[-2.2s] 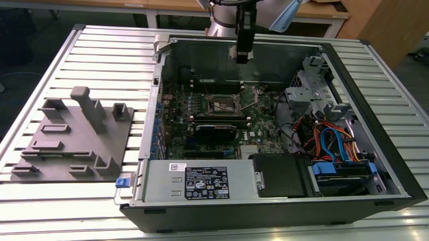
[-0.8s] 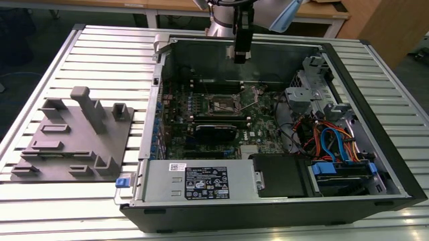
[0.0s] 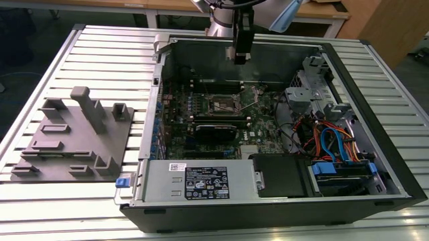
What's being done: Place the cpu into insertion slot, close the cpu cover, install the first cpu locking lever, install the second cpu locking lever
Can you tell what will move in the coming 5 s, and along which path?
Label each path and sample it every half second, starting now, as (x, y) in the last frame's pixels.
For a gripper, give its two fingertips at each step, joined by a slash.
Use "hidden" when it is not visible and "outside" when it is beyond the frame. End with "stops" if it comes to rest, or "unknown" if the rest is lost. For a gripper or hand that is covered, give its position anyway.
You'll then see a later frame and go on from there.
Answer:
silver CPU chip: (238, 54) (238, 56) (237, 58) (237, 60) (236, 61) (236, 62) (236, 64) stops
gripper: (238, 69)/(236, 56) (238, 72)/(235, 59) (237, 74)/(235, 61) (237, 75)/(235, 62) (237, 75)/(235, 62) (237, 77)/(234, 63) (236, 80)/(233, 66) stops

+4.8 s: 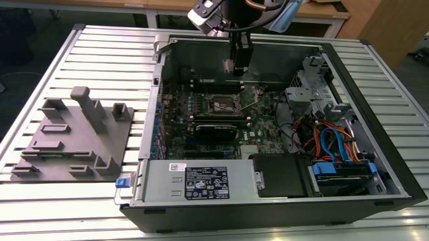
silver CPU chip: (235, 66) (235, 68) (234, 71) (233, 73) (233, 76) (232, 78) (232, 80) stops
gripper: (236, 81)/(233, 67) (236, 82)/(233, 69) (235, 85)/(232, 72) (234, 88)/(232, 75) (234, 91)/(231, 78) (233, 94)/(231, 80) stops

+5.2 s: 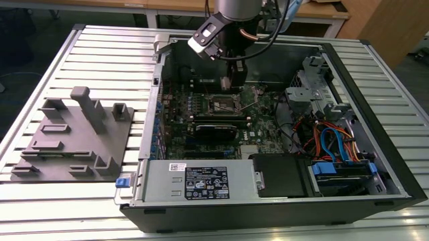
silver CPU chip: (231, 83) (231, 86) (231, 88) (230, 90) (229, 91) stops
gripper: (233, 97)/(230, 84) (232, 100)/(230, 87) (232, 102)/(229, 89) (231, 104)/(229, 91) (230, 106)/(228, 93) stops

